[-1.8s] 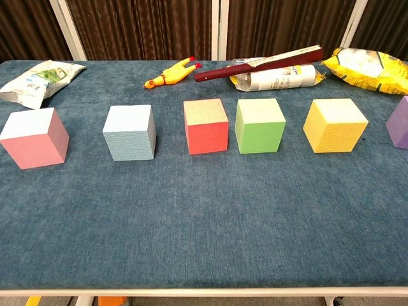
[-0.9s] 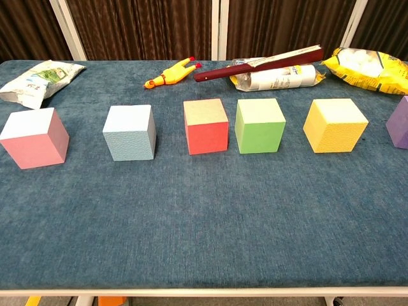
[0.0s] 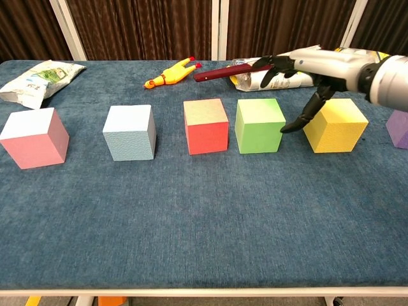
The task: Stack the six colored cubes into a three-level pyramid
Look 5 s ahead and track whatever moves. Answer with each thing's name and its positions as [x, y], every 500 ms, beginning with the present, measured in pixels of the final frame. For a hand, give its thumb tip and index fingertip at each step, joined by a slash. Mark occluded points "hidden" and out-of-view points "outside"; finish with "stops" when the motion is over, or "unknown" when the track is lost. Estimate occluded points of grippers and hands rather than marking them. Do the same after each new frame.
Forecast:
green cube: [259, 125] [256, 121] [248, 122] [242, 124] [241, 129] [235, 128] stops
red cube: [206, 126] [206, 126] [205, 126] [201, 127] [199, 128] [194, 128] stops
right robot hand: [281, 131]/[252, 67] [264, 128]/[242, 74] [251, 129]/[231, 79] [245, 132]/[224, 81] [244, 138]/[223, 85] [237, 136]/[219, 84] [235, 138]/[218, 86] [235, 140]/[216, 79] [279, 115]/[254, 47] [305, 99]/[277, 28] outside

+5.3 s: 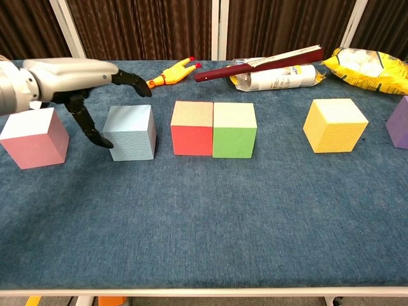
light blue cube: [131, 133] [131, 133] [134, 128] [143, 122] [148, 123] [150, 124] [154, 125] stops
left robot hand: [112, 147]/[150, 96] [114, 149]/[147, 101] [120, 143]/[143, 102] [128, 135]/[154, 96] [133, 135]/[159, 98] [136, 136]/[163, 98] [140, 138]/[165, 99] [141, 139]/[166, 101] [141, 141]/[166, 102] [144, 141]/[171, 101] [140, 138]/[175, 87]

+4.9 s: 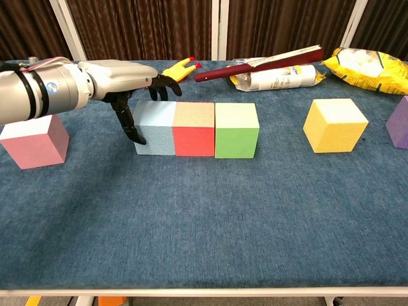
yellow cube: [335, 125] [335, 125] [335, 125] [335, 125] [323, 114] [294, 85] [251, 84] [230, 86] [220, 90] [216, 93] [215, 95]
left robot hand: [145, 143]/[180, 95] [120, 120]/[155, 55] [28, 85]/[54, 5] [16, 98]/[41, 17] [17, 100]/[42, 20] [18, 99]/[43, 18] [19, 100]/[43, 19] [20, 99]/[43, 17] [20, 100]/[43, 20] [19, 103]/[43, 22] [18, 105]/[43, 25]
right robot hand: outside outside [386, 126]/[359, 60] [354, 135]/[326, 76] [334, 121]/[310, 64] [307, 91]/[282, 34] [258, 88]/[239, 35] [234, 91]/[218, 37] [222, 96]/[210, 42] [217, 99]/[207, 42] [216, 101]/[207, 40]

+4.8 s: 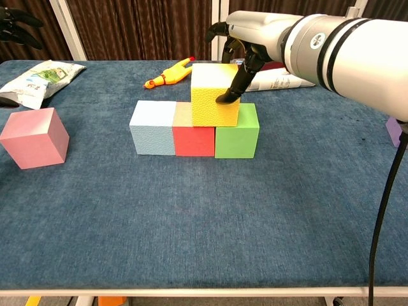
pink cube: [36, 138] [36, 138] [36, 138] [36, 138] [36, 138] [41, 131] [80, 99] [127, 83] [150, 89] [158, 91] [162, 93]
left robot hand: [18, 105]/[43, 25] [18, 106]/[43, 26] [20, 106]/[46, 27] [33, 128]/[63, 55] [33, 149]/[62, 84] [36, 142]/[51, 96] [71, 109]/[85, 67] [119, 93]/[133, 51] [143, 99]/[159, 57] [150, 101]/[167, 60] [155, 103]/[171, 63]
right robot hand: [216, 101]/[207, 41] [216, 101]/[207, 38] [220, 101]/[207, 38] [301, 40]/[304, 8] [362, 44]/[372, 0] [371, 48]/[381, 0] [384, 42]/[394, 0] outside outside outside outside

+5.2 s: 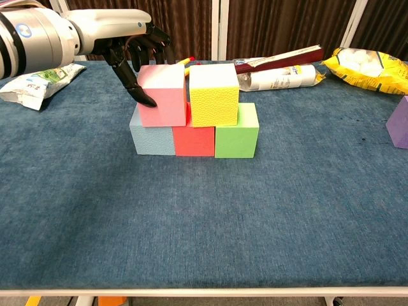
purple cube: [405, 122] [405, 122] [405, 122] [405, 122] [405, 122] [405, 122] [405, 122] [405, 122] [396, 78] [288, 15] [230, 31]
left robot hand: [156, 105]/[172, 64] [157, 104]/[174, 64] [160, 104]/[177, 64] [160, 107]/[180, 64] [156, 109]/[187, 50] [97, 94]/[122, 27] [15, 84]/[27, 6] [15, 84]/[29, 9] [14, 84]/[31, 8] [15, 89]/[34, 15] [13, 91]/[31, 17]

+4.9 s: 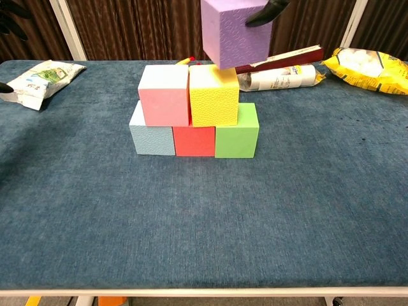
purple cube: [235, 30] [208, 38] [194, 42] [184, 43] [187, 49] [187, 50] [187, 50] [187, 50] [184, 48] [187, 43] [191, 48]
left robot hand: [13, 91]/[31, 17] [13, 92]/[31, 18] [15, 94]/[32, 20] [15, 96]/[33, 23] [15, 96]/[33, 25] [13, 97]/[31, 25] [13, 97]/[30, 26] [12, 98]/[29, 27] [11, 99]/[28, 28] [12, 99]/[29, 28] [13, 100]/[32, 29]
right robot hand: [247, 24]/[226, 0] [213, 33]/[198, 0] [196, 39]/[183, 0] [184, 41]/[173, 0] [185, 48]/[174, 0] [202, 48]/[187, 0] [226, 59]/[204, 0] [218, 70]/[194, 11] [203, 70]/[192, 11] [204, 64]/[194, 5] [207, 70]/[198, 10]

